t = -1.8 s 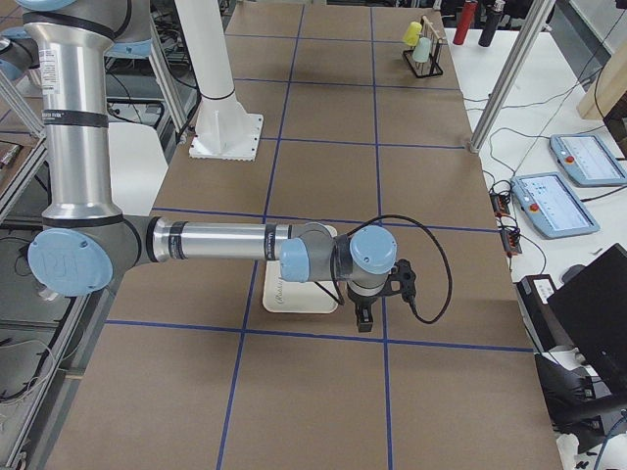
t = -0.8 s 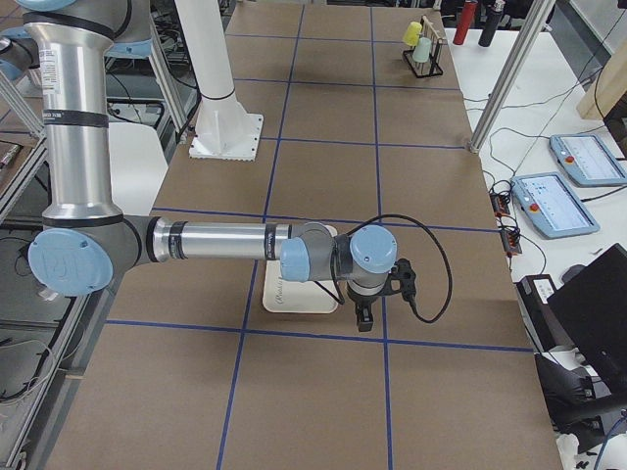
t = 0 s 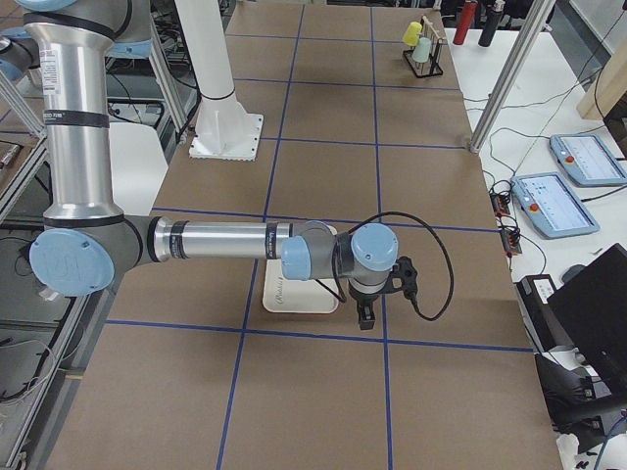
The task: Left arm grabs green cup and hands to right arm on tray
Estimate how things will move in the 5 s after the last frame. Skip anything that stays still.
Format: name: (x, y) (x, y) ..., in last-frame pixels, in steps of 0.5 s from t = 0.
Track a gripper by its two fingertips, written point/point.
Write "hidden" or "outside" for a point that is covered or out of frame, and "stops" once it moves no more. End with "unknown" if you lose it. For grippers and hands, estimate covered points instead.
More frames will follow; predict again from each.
robot's left gripper: outside (379, 0)/(379, 8) (385, 12)/(389, 21) (394, 25)/(401, 34) (404, 36)/(411, 46) (409, 38)/(417, 49) (412, 40)/(420, 52) (412, 42)/(421, 53) stops

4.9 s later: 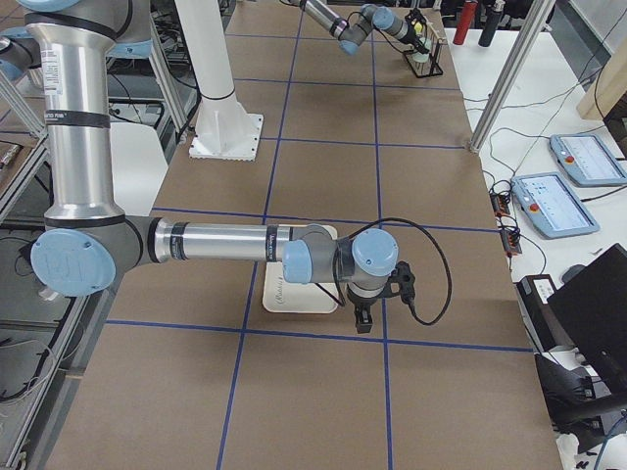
pale green cup: (421, 50) (423, 49) (424, 47) (424, 40) (424, 31) (423, 23) (424, 22) (421, 25) (404, 42) (389, 54) (377, 53)
robot's left gripper: (416, 44)/(424, 55) (417, 44)/(425, 53) (421, 42)/(427, 50) (423, 36)/(430, 44) (419, 28)/(425, 36) (421, 14)/(427, 20) (423, 9)/(430, 14) (417, 23)/(425, 24) (399, 48)/(408, 43) (383, 55)/(395, 45) (367, 51)/(381, 39)
robot's right gripper: (355, 290)/(359, 323) (355, 290)/(359, 323) (355, 289)/(359, 323) (354, 290)/(359, 323) (354, 290)/(358, 324) (361, 281)/(368, 315) (390, 262)/(399, 293) (405, 217)/(409, 247) (401, 156)/(398, 186) (383, 98)/(381, 128) (365, 74)/(367, 103)

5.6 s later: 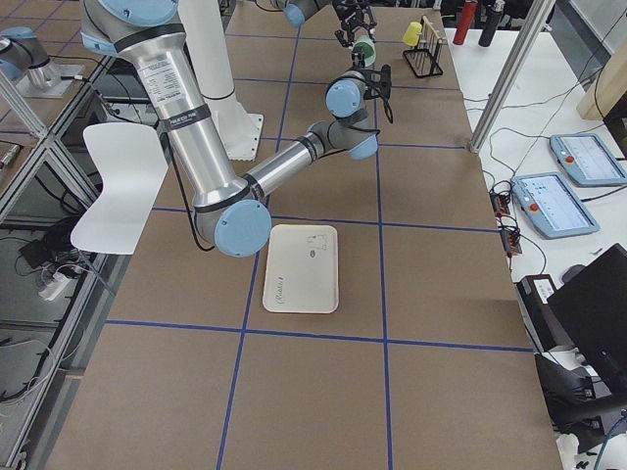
pale green cup: (363, 52) (363, 56) (363, 60) (363, 60) (363, 61) (362, 62) (357, 62) (353, 62) stops
robot's left gripper: (357, 58)/(372, 47) (360, 63)/(375, 52) (357, 69)/(372, 59) (356, 70)/(371, 60) (355, 70)/(371, 60) (354, 72)/(369, 62) (351, 74)/(366, 65) stops
robot's right gripper: (360, 52)/(361, 81) (353, 46)/(353, 74) (349, 46)/(349, 73) (350, 48)/(350, 73) (354, 48)/(353, 74) (357, 45)/(357, 71) stops

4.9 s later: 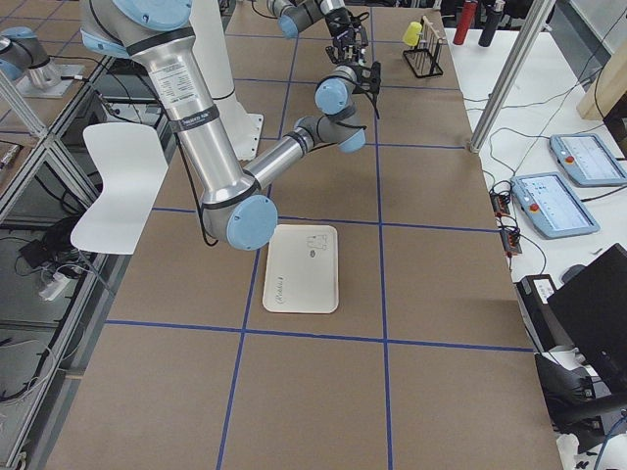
pale green cup: (351, 62) (351, 62) (351, 62) (351, 63) (351, 64) (351, 64) (351, 64) (351, 64) (356, 71) (367, 87) (386, 112)
robot's right gripper: (358, 51)/(357, 69) (357, 54)/(356, 66) (356, 56)/(356, 66) (356, 58)/(355, 67) (355, 57)/(355, 67) (354, 60)/(354, 65) (354, 60)/(354, 64) (354, 62)/(354, 63) (354, 63)/(354, 64) (365, 78)/(365, 79) (388, 105)/(388, 106)

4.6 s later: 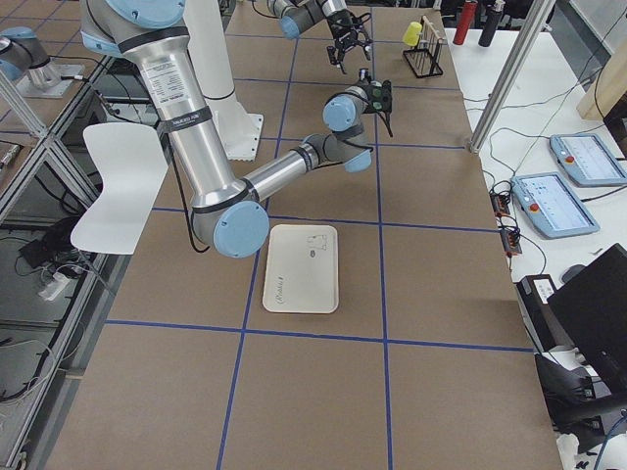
pale green cup: (370, 91) (391, 119) (411, 148) (387, 186) (363, 223) (342, 252) (330, 256) (319, 259) (308, 262) stops
robot's left gripper: (345, 75)/(367, 62) (350, 73)/(368, 60) (365, 66)/(376, 57) (378, 53)/(386, 49) (381, 45)/(388, 45) (380, 36)/(385, 40) (379, 34)/(384, 39) stops
robot's right gripper: (371, 84)/(372, 85) (393, 113)/(394, 114) (409, 149)/(410, 150) (402, 189)/(403, 190) (366, 219)/(366, 220) (333, 240)/(334, 241) (314, 248)/(315, 249) (307, 249)/(307, 250) (303, 249)/(305, 251) (300, 232)/(310, 248) (303, 216)/(315, 239)

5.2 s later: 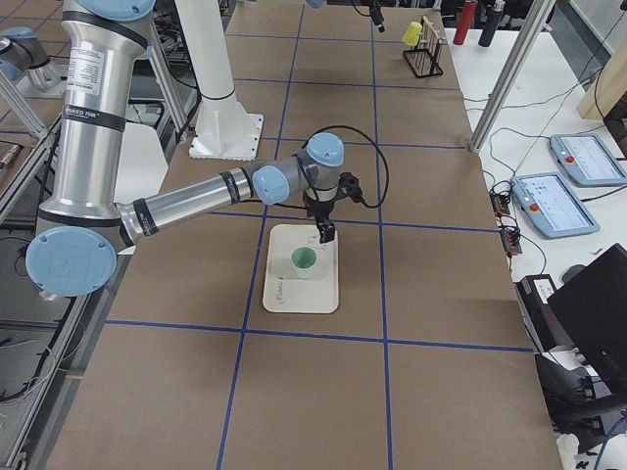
robot's left gripper: (380, 25)/(380, 34) (376, 6)/(372, 18) outside outside outside stops
robot's right gripper: (310, 218)/(323, 241) (344, 228)/(360, 253) (348, 248)/(361, 278) (332, 279)/(340, 313) (320, 298)/(323, 333) (319, 307)/(321, 343) (323, 305)/(326, 341) (332, 294)/(337, 329) stops

